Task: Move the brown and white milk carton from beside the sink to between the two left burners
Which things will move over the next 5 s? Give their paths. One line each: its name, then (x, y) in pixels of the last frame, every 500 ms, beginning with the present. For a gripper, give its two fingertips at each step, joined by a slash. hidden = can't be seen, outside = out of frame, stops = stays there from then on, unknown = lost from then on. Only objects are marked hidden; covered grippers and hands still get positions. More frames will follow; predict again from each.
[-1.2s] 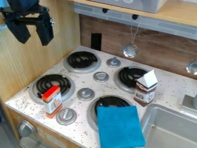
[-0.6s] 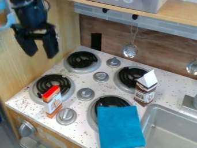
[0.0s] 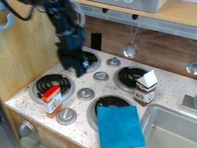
brown and white milk carton: (146, 89) (146, 89) (146, 89) (146, 89) (146, 89) (144, 91) (142, 93) (130, 90) (110, 83) (95, 77) (87, 73)
black robot gripper: (66, 69)/(78, 77) (97, 70)/(107, 80) (115, 70)/(124, 82) (128, 74)/(139, 83) (137, 78)/(151, 87) (137, 81)/(150, 89) (136, 84)/(149, 92) (123, 81)/(136, 88) (103, 75)/(115, 82) (87, 70)/(99, 76) (78, 67)/(91, 71)

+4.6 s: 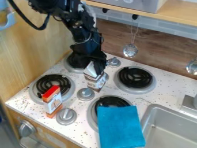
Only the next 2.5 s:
brown and white milk carton: (95, 77) (85, 72) (76, 70) (77, 70) (78, 70) (79, 70)
black robot gripper: (87, 69)/(99, 75) (76, 66)/(89, 70) (67, 64)/(80, 66) (69, 64)/(82, 66) (70, 65)/(83, 66) (70, 65)/(85, 66)

